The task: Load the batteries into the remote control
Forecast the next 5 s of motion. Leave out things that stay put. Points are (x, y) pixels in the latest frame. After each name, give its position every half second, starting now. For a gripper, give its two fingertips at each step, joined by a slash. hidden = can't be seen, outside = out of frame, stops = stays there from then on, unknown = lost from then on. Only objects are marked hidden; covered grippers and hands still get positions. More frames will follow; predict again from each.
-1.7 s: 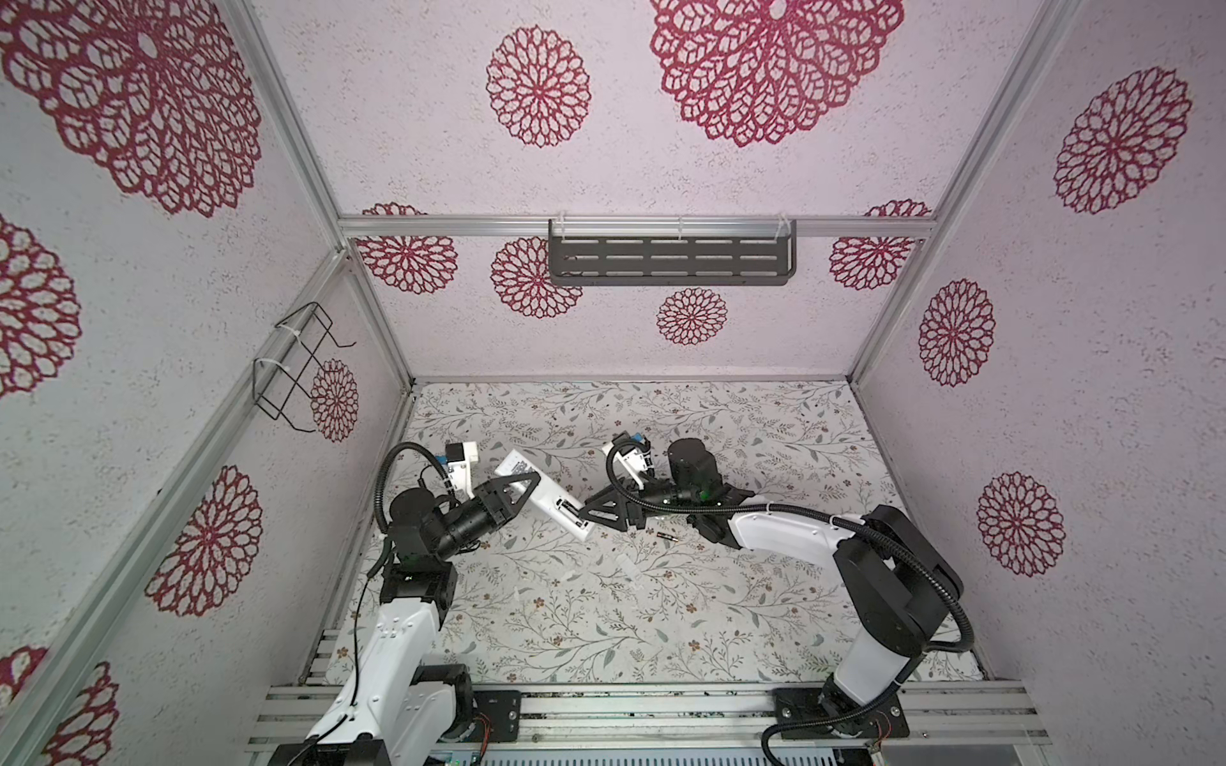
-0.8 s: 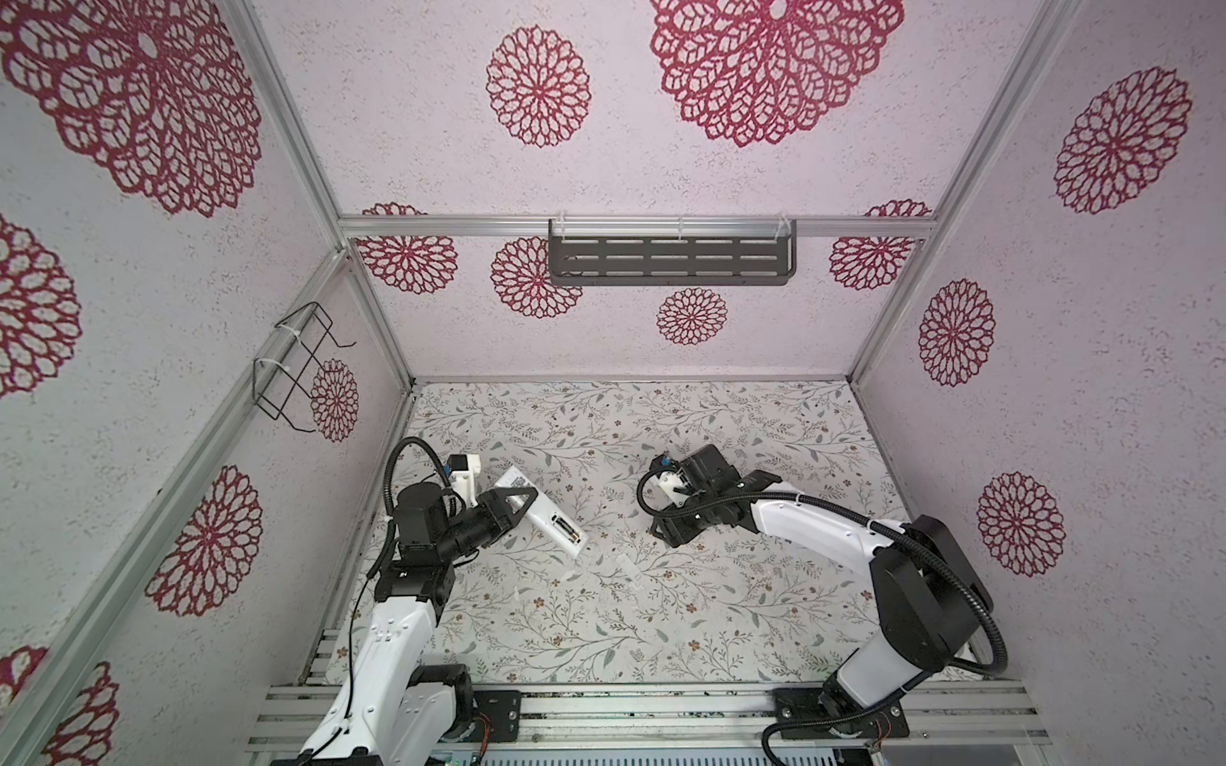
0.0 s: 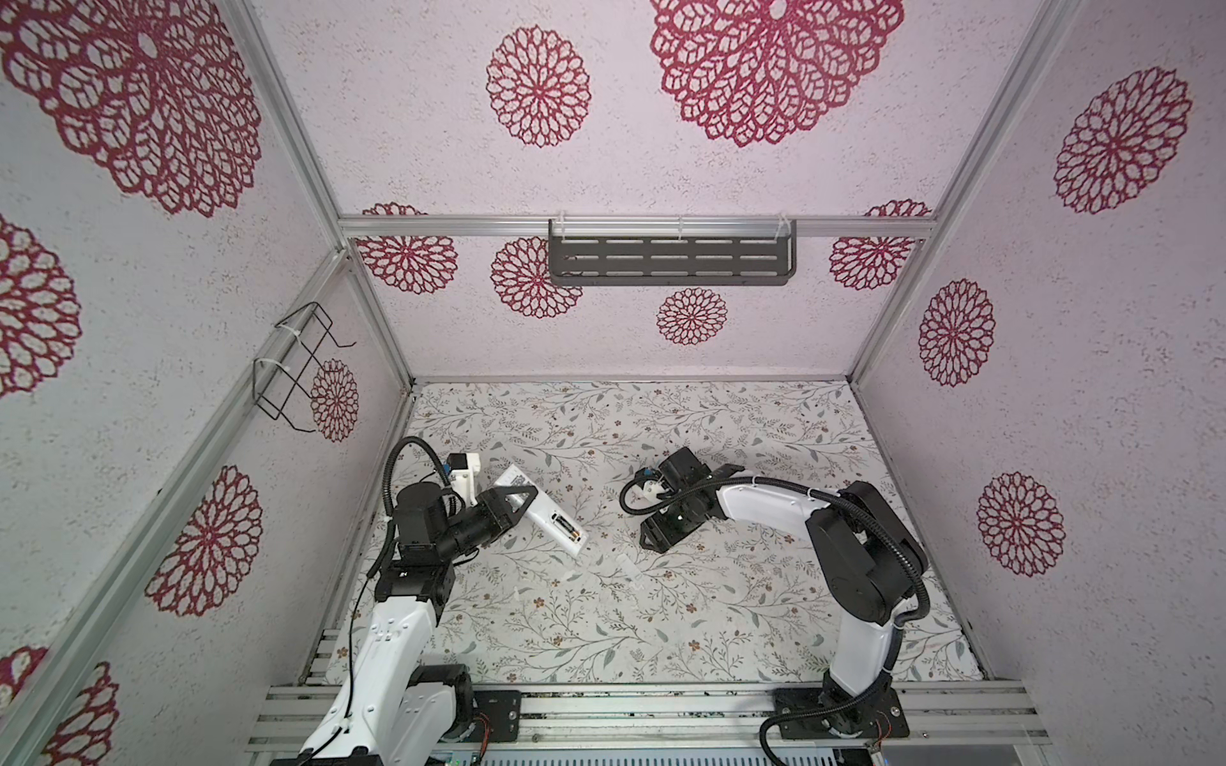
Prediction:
robot's right gripper: (642, 545)/(664, 530) (634, 555)/(653, 540) (653, 578)/(671, 563) (674, 581)/(702, 572) (658, 558)/(685, 552) (659, 549)/(681, 543) (659, 554)/(671, 550) (652, 560)/(671, 552) (662, 565)/(673, 559) (657, 564)/(665, 558) (653, 560)/(659, 556)

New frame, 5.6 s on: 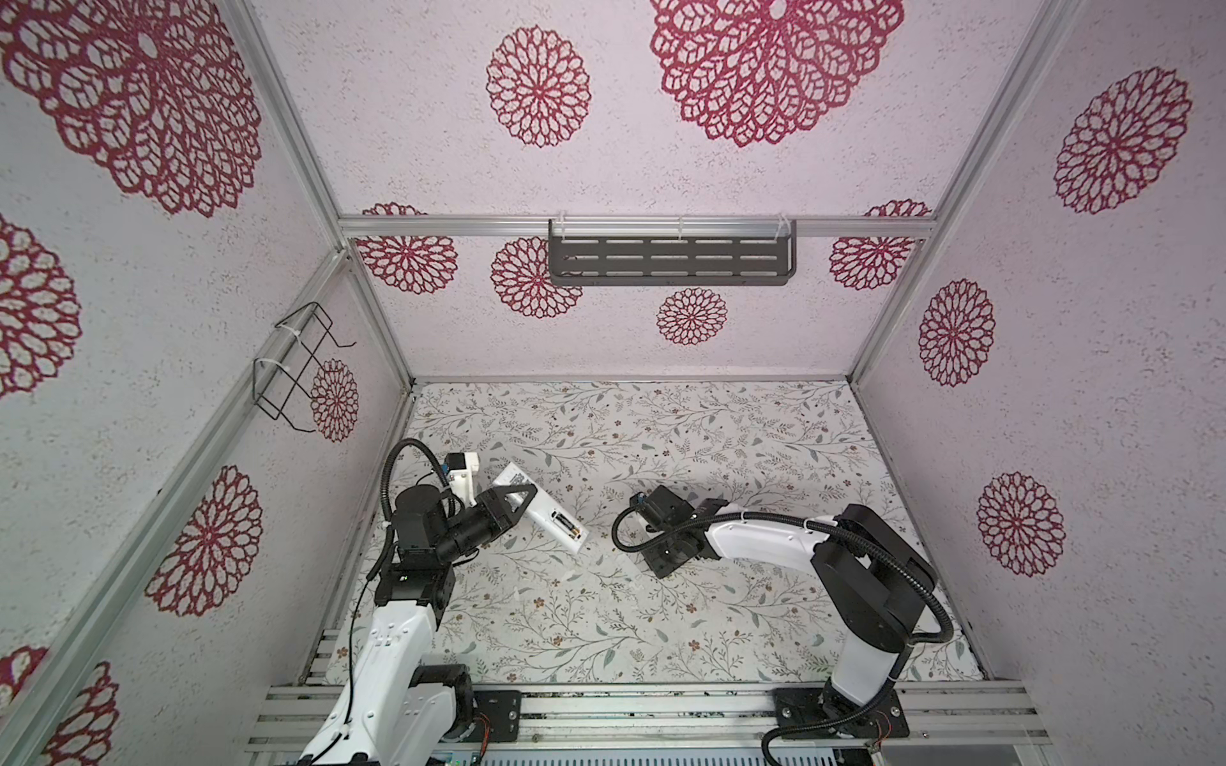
robot's left gripper: (531, 493)/(535, 489) (546, 507)/(550, 503) (549, 499)/(553, 496) (555, 494)/(558, 491) (558, 489)/(559, 486) (554, 490)/(555, 487) (550, 489)/(551, 487) stops
robot's right gripper: (654, 561)/(660, 557) (647, 547)/(651, 544) (594, 522)/(597, 517) (581, 520)/(584, 515) (580, 522)/(582, 517) (582, 528)/(584, 523) (577, 525)/(579, 521) (569, 524)/(571, 520) (569, 524)/(573, 517) stops

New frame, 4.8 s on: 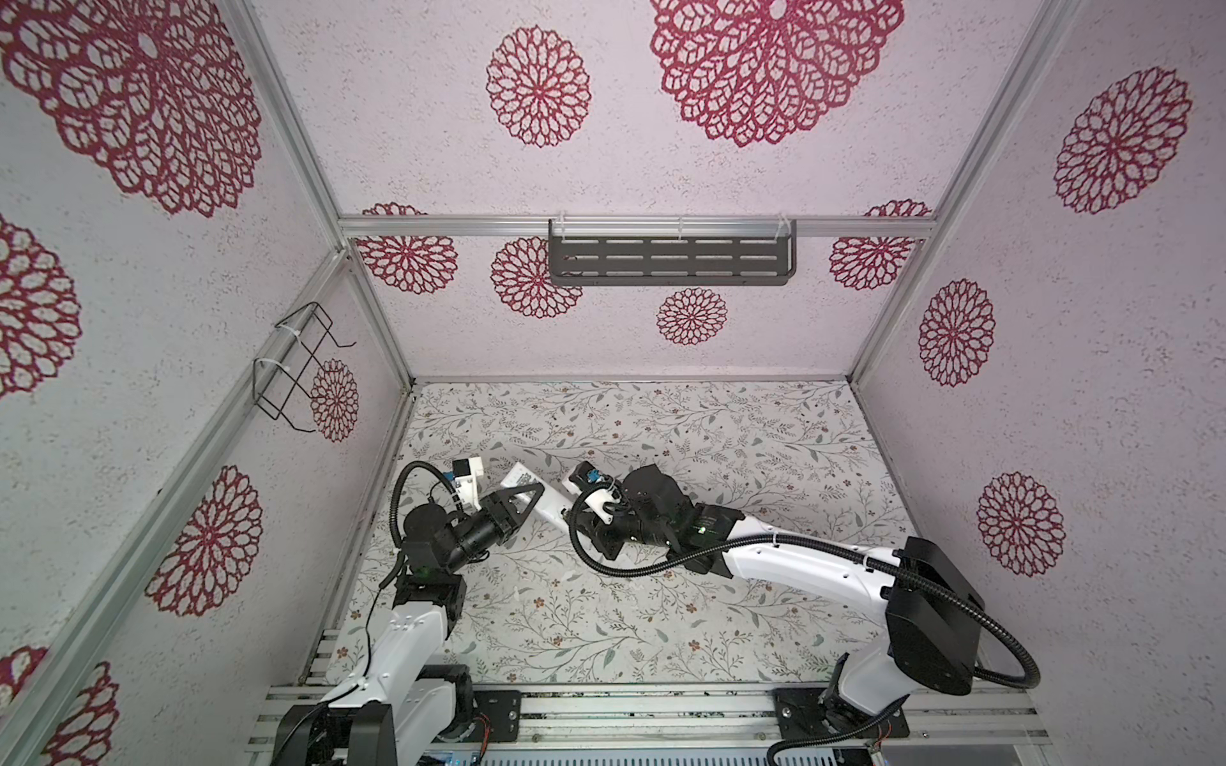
robot's right gripper: (569, 521)/(575, 512) (567, 526)/(577, 510) (573, 531)/(586, 507) (583, 505)/(594, 487) (578, 514)/(586, 499) (572, 523)/(579, 510) (566, 518)/(573, 507) (566, 517)/(569, 510) (564, 516)/(567, 511) stops

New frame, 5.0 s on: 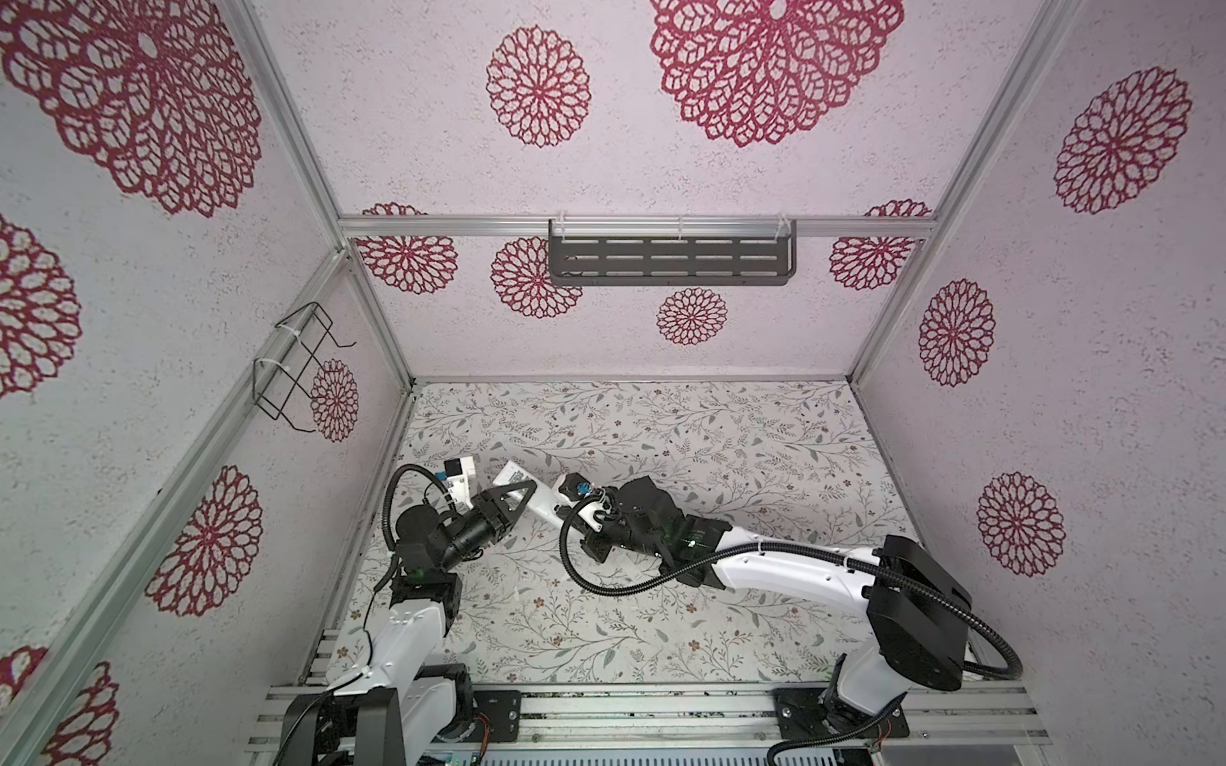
white remote control: (540, 498) (544, 502) (548, 506) (552, 509) (560, 518) (575, 534) (571, 531) (562, 528) (530, 524) (514, 526) (512, 527)
small black battery: hidden (571, 521) (571, 526) (571, 533) (575, 545) (586, 563) (584, 559) (576, 556) (545, 549) (528, 551) (526, 552)
small black battery: hidden (573, 517) (574, 522) (576, 531) (580, 543) (590, 561) (588, 558) (580, 554) (548, 547) (531, 549) (529, 550)
robot's left gripper: (535, 488)/(536, 484) (536, 490)/(537, 486) (544, 486)/(546, 483) (543, 481)/(548, 479) (562, 505)/(567, 504) (572, 513)/(577, 513) (571, 511)/(575, 511) (568, 507)/(573, 507) (531, 503)/(539, 502) (501, 507)/(512, 505) (502, 507)/(512, 506)
robot's right gripper: (560, 519)/(561, 517) (564, 523)/(568, 516) (596, 534)/(608, 515) (629, 524)/(662, 490) (614, 557)/(636, 524) (586, 567)/(601, 534) (580, 556)/(590, 536) (579, 552)/(585, 538) (602, 536)/(625, 511) (621, 552)/(649, 532) (631, 570)/(650, 557)

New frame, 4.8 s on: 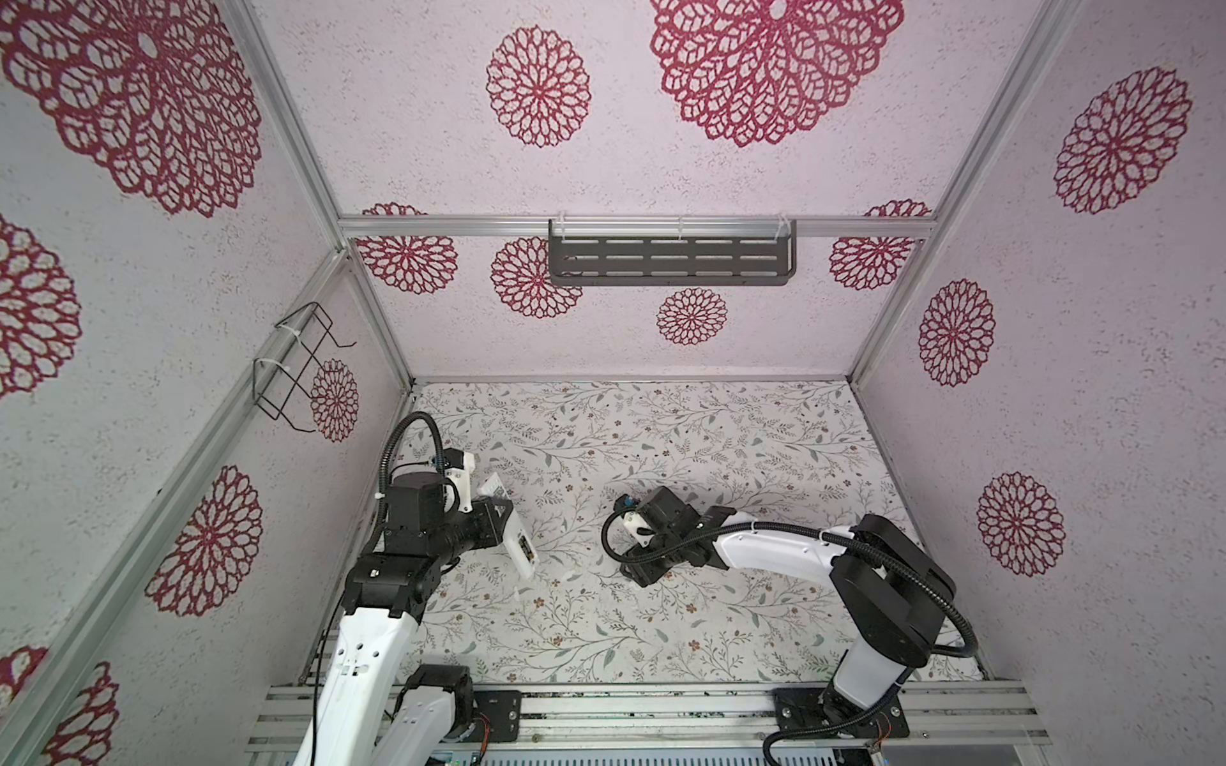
white battery cover: hidden hidden hidden hidden hidden hidden hidden (620, 553) (604, 569) stops
robot's right gripper: (623, 571)/(644, 554) (639, 573)/(659, 560) (668, 557)/(691, 546) (662, 566)/(680, 560) (679, 562)/(698, 556) (685, 561)/(695, 557) (673, 560)/(678, 558) (625, 567)/(628, 566) (611, 590)/(613, 590) (608, 571)/(609, 574) (611, 559)/(614, 571)

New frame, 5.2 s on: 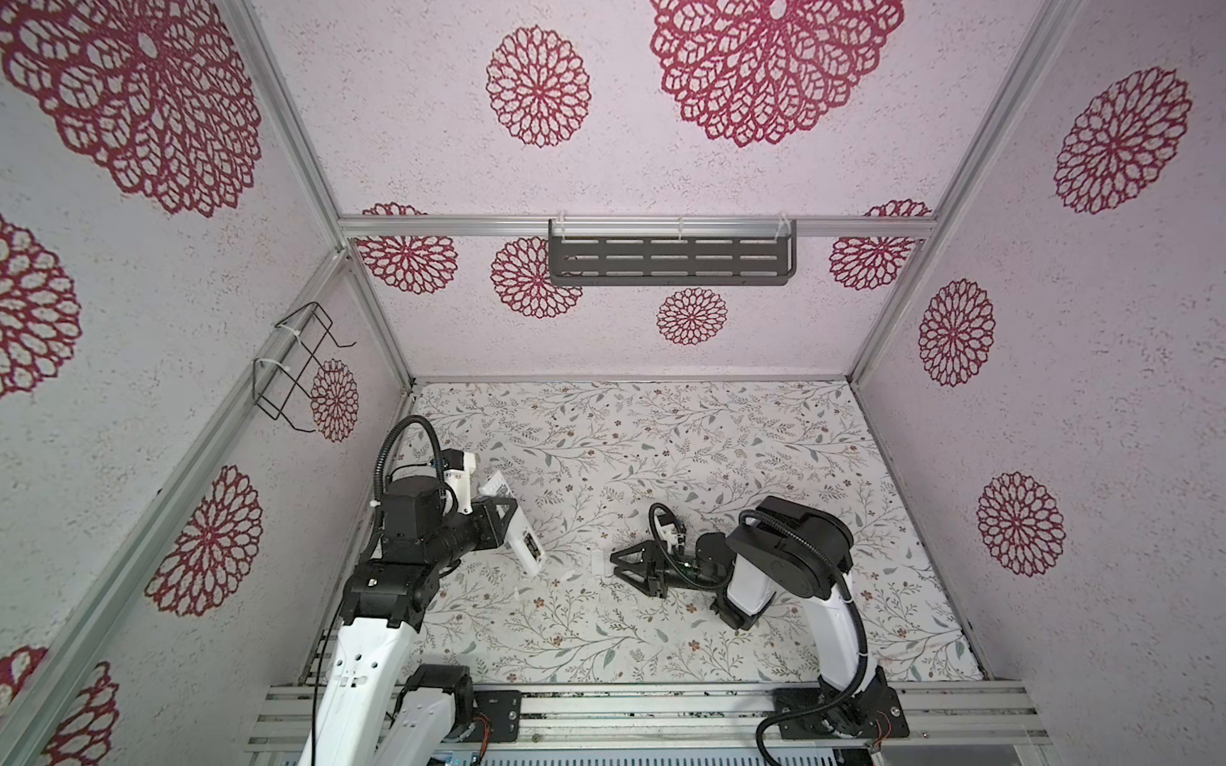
white remote control: (517, 523) (525, 528) (536, 535) (555, 568) (564, 576) (553, 585) stops
small black battery: (531, 548) (539, 550) (550, 557) (567, 586) (574, 590) (559, 597) (548, 601) stops
small black battery: (534, 546) (543, 548) (554, 556) (571, 584) (578, 588) (563, 595) (552, 599) stops
robot's left gripper: (506, 505)/(516, 503) (524, 511)/(532, 509) (526, 513)/(535, 511) (552, 547)/(560, 544) (555, 548)/(564, 544) (532, 570)/(549, 560) (502, 568)/(541, 542) (483, 549)/(524, 523) stops
robot's right gripper: (612, 558)/(615, 570) (599, 555)/(614, 563) (602, 570)/(624, 564) (625, 567)/(648, 556) (623, 575)/(646, 562) (607, 582)/(628, 568) (596, 588)/(614, 577) (588, 579)/(603, 570) (594, 578)/(602, 573) (639, 563)/(650, 557) (636, 564)/(657, 554)

